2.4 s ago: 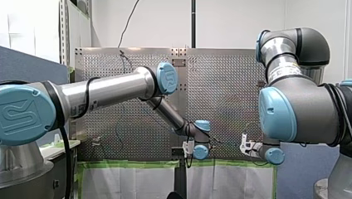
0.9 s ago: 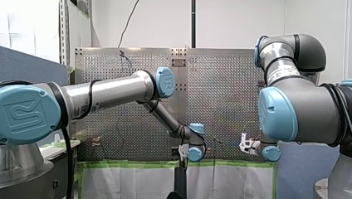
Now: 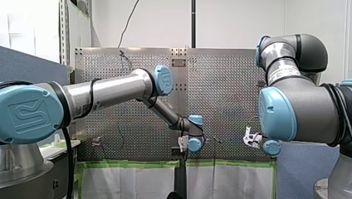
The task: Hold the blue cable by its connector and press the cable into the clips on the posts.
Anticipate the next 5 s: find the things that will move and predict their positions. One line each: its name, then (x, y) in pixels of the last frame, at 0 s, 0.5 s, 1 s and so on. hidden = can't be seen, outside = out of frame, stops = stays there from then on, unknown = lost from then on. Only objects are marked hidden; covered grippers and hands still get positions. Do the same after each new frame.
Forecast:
robot's left gripper: (201, 136) (202, 140) (203, 142) (211, 144) (212, 151) (218, 144) (221, 143) (219, 143) (219, 145) (218, 145) (215, 133)

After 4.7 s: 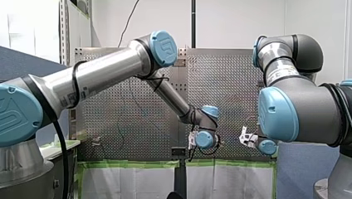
robot's left gripper: (217, 141) (213, 128) (207, 123) (199, 119) (196, 111) (190, 101) (185, 97) (177, 105) (172, 111) stops
robot's right gripper: (252, 138) (252, 138) (252, 138) (251, 139) (250, 139) (249, 139) (249, 132) (250, 126) (249, 116) stops

